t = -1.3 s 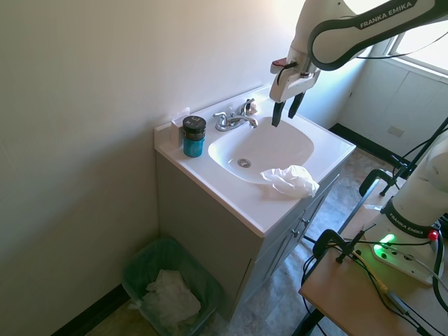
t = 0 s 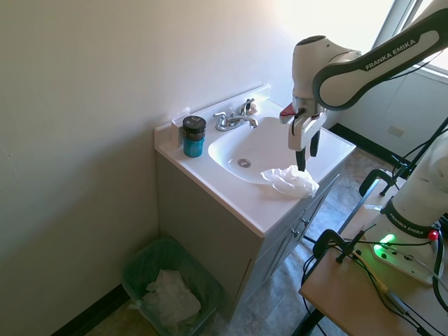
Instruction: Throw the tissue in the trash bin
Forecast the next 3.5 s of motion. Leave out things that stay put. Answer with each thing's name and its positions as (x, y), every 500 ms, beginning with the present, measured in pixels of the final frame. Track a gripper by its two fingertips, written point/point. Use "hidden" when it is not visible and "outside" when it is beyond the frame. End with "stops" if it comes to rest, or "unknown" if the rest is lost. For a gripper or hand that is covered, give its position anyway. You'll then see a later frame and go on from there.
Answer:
crumpled white tissue: (290, 181) (290, 181) (290, 182) (287, 182) (257, 179) (227, 175) (202, 182) (186, 203)
gripper: (313, 155)/(303, 169) (310, 171)/(300, 185) (306, 177)/(296, 191) (302, 179)/(296, 188) (297, 177)/(294, 179) (261, 165)/(261, 165) (202, 181)/(202, 181) (186, 204)/(186, 204)

